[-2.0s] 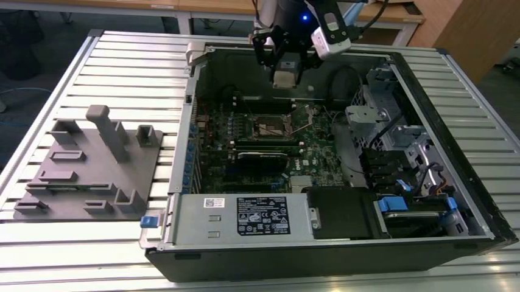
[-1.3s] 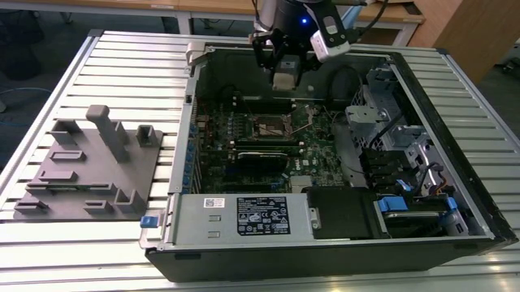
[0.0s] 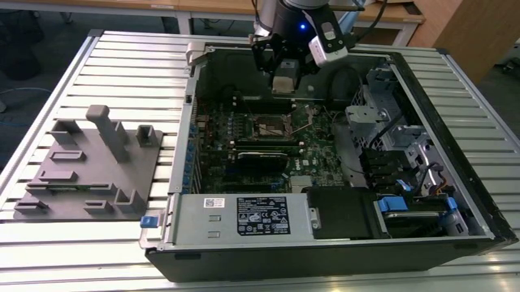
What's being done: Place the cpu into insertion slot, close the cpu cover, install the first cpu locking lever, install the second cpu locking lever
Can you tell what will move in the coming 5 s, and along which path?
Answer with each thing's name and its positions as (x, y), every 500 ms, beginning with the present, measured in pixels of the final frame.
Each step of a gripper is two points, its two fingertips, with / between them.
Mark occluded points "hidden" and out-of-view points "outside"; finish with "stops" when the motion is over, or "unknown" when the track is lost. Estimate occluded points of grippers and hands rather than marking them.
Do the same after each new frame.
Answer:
silver square CPU: (283, 85) (283, 86) (282, 87) (282, 88) (282, 88) (282, 89) (282, 90) (281, 91) (281, 95) (279, 98) (279, 99)
gripper: (292, 93)/(271, 92) (292, 94)/(271, 93) (292, 95)/(271, 94) (292, 95)/(271, 94) (292, 96)/(271, 95) (292, 97)/(271, 96) (292, 98)/(271, 97) (291, 99)/(270, 99) (290, 102)/(270, 101) (290, 105)/(269, 104) (289, 107)/(269, 106)

